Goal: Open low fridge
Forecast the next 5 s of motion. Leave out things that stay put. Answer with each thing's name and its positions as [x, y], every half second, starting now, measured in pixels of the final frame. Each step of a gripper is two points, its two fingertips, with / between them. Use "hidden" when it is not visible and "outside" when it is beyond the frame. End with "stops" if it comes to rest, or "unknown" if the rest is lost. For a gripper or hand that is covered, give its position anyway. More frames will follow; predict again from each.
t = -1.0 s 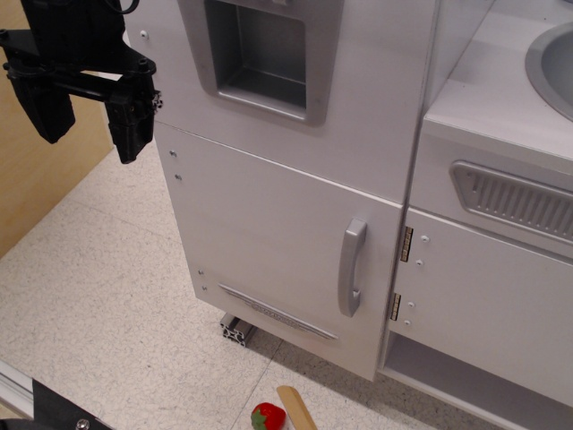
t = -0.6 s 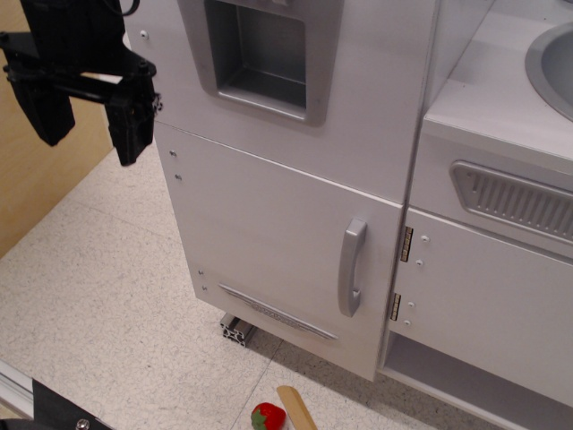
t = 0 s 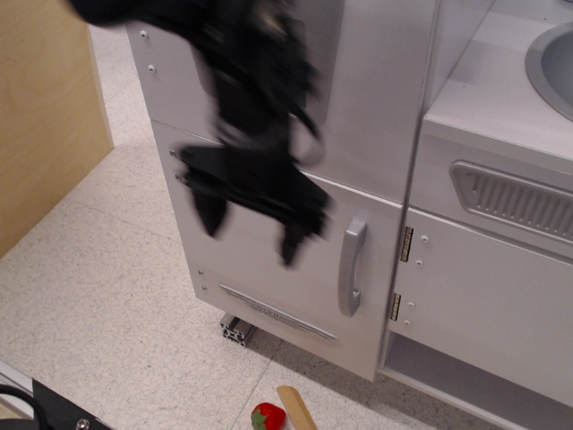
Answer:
white lower fridge door: [281, 249] [281, 249] [281, 249] [281, 249] [281, 249] [277, 253] [271, 259] [266, 264] [266, 264] [264, 267] [236, 282]
black robot gripper: [212, 236]/[287, 265] [302, 260]/[370, 289] [310, 258]/[375, 285] [317, 257]/[380, 282] [329, 262]/[364, 276] [314, 251]/[348, 264] [281, 228]/[334, 248] [267, 208]/[335, 234] [329, 201]/[396, 224] [338, 243]/[400, 269] [286, 264]/[344, 293]

